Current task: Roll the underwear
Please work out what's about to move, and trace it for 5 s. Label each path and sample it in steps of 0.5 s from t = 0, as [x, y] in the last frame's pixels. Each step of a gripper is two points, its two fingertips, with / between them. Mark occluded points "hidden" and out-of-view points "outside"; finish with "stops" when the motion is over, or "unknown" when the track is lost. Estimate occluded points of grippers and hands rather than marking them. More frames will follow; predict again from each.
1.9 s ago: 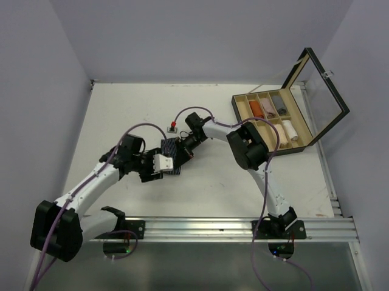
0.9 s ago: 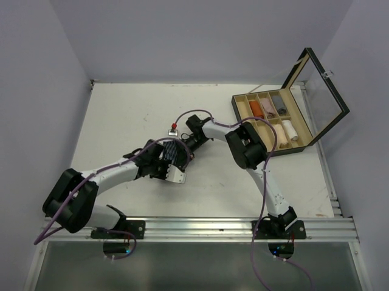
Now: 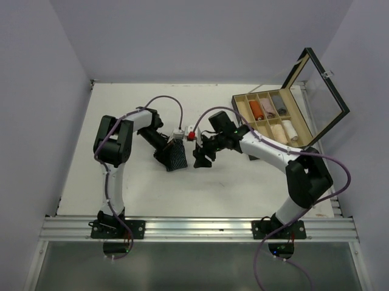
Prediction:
dark striped underwear: [176, 156] [175, 164] [173, 165] [169, 165] [168, 164] [168, 164] [170, 164] [172, 163] [173, 162] [172, 166] [170, 171]
robot's left gripper: [172, 168]/[172, 168] [170, 174]/[170, 175] [169, 174]/[169, 175] [152, 156]/[153, 160] [148, 162]/[150, 172] [163, 165]/[163, 178] [167, 172]/[167, 175] [169, 171]/[168, 174] [169, 170]/[169, 172] [168, 174]/[168, 175] [167, 177]/[167, 178]
robot's right gripper: [194, 166]/[195, 155] [185, 175]/[182, 163] [176, 173]/[175, 170] [172, 174]/[171, 172] [171, 169]/[171, 168] [173, 170]/[173, 170] [174, 170]/[174, 170] [197, 134]/[202, 129] [209, 125]/[216, 105] [187, 183]/[182, 168] [180, 181]/[176, 170]

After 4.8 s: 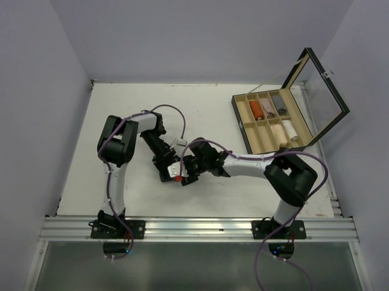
dark striped underwear: [171, 170] [168, 172] [165, 173] [163, 170] [162, 169] [163, 169] [164, 170] [170, 170] [174, 171] [175, 173] [176, 176]
robot's left gripper: [167, 177]/[167, 178] [165, 178]/[165, 179] [131, 127]/[138, 142] [98, 93]/[119, 111] [151, 165]/[155, 178] [159, 168]/[160, 182] [160, 171]/[160, 177] [167, 173]/[167, 173] [171, 169]/[171, 169] [173, 171]/[173, 171] [174, 178]/[174, 179]
robot's right gripper: [180, 179]/[176, 167] [176, 176]/[175, 174] [174, 177]/[173, 175] [170, 174]/[169, 172] [170, 172]/[170, 171] [171, 175]/[170, 174] [171, 174]/[171, 174] [181, 163]/[183, 160] [208, 139]/[211, 131] [191, 177]/[190, 162] [183, 182]/[181, 165]

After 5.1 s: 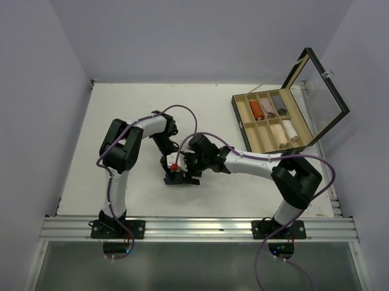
dark striped underwear: [176, 178] [175, 181] [174, 180] [194, 155] [261, 119] [267, 122] [267, 129] [266, 136] stops
robot's left gripper: [174, 179]/[174, 179] [173, 182]/[173, 182] [172, 180]/[172, 181] [154, 113]/[157, 120] [158, 89]/[167, 105] [159, 92]/[168, 106] [159, 99]/[169, 112] [160, 103]/[170, 114] stops
robot's right gripper: [183, 183]/[181, 166] [182, 189]/[179, 175] [180, 185]/[178, 177] [194, 167]/[196, 160] [264, 123]/[271, 120] [275, 135]/[282, 132] [266, 138]/[273, 134] [265, 141]/[271, 137] [264, 142]/[270, 139] [263, 143]/[272, 138] [263, 141]/[274, 136]

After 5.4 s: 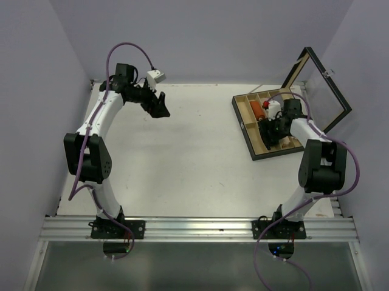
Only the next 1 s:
robot's left gripper: [161, 103]/[170, 114] [158, 100]/[168, 110] [143, 114]/[158, 122]
robot's right gripper: [263, 141]/[275, 136] [265, 117]/[282, 110] [213, 139]/[225, 127]

